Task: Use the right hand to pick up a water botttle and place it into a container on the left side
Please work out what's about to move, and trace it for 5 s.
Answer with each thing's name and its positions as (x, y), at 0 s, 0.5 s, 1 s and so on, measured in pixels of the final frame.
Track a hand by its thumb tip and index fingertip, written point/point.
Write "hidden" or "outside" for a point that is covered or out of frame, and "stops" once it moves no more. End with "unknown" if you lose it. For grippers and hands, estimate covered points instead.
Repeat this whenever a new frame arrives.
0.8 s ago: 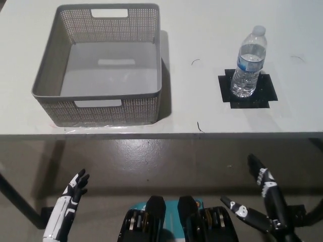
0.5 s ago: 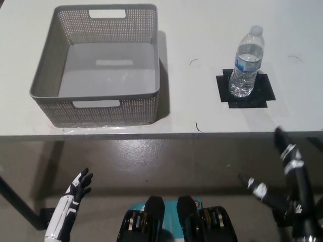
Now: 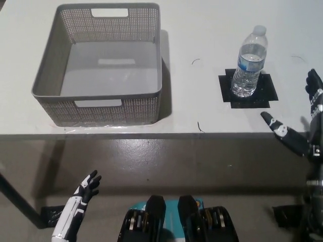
clear plastic water bottle: (249, 63) (249, 63) (249, 63) (249, 63) (250, 62) (252, 53) (248, 33) (222, 6) (166, 1) (127, 10) (126, 32)
left hand: (98, 183)/(96, 170) (101, 181)/(99, 169) (101, 182)/(100, 170) (102, 183)/(100, 170) (103, 184)/(101, 171) (104, 185)/(102, 173) (104, 185)/(102, 173) (105, 185)/(102, 173) (106, 186)/(104, 174) (111, 184)/(110, 172) (115, 178)/(115, 166)
right hand: (261, 113)/(313, 70) (256, 75)/(295, 44) (239, 65)/(270, 45) (233, 65)/(262, 52) (230, 66)/(257, 59) (235, 61)/(258, 56) (233, 38)/(256, 35) (205, 9)/(231, 7) (148, 0)/(177, 0) (112, 9)/(140, 5) (114, 41)/(141, 23)

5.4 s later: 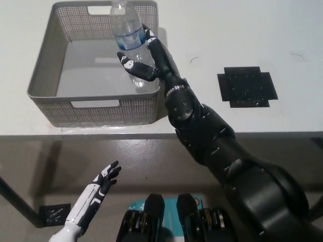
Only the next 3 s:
clear plastic water bottle: (133, 45) (142, 69) stops
left hand: (118, 173)/(118, 161) (120, 171)/(120, 160) (120, 171)/(120, 159) (119, 174)/(119, 162) (115, 173)/(115, 161) (108, 170)/(107, 157) (108, 170)/(107, 158)
right hand: (118, 53)/(143, 25) (110, 66)/(133, 24) (126, 25)/(161, 0) (173, 16)/(222, 0) (222, 155)/(256, 105) (234, 199)/(263, 155) (236, 200)/(263, 160)

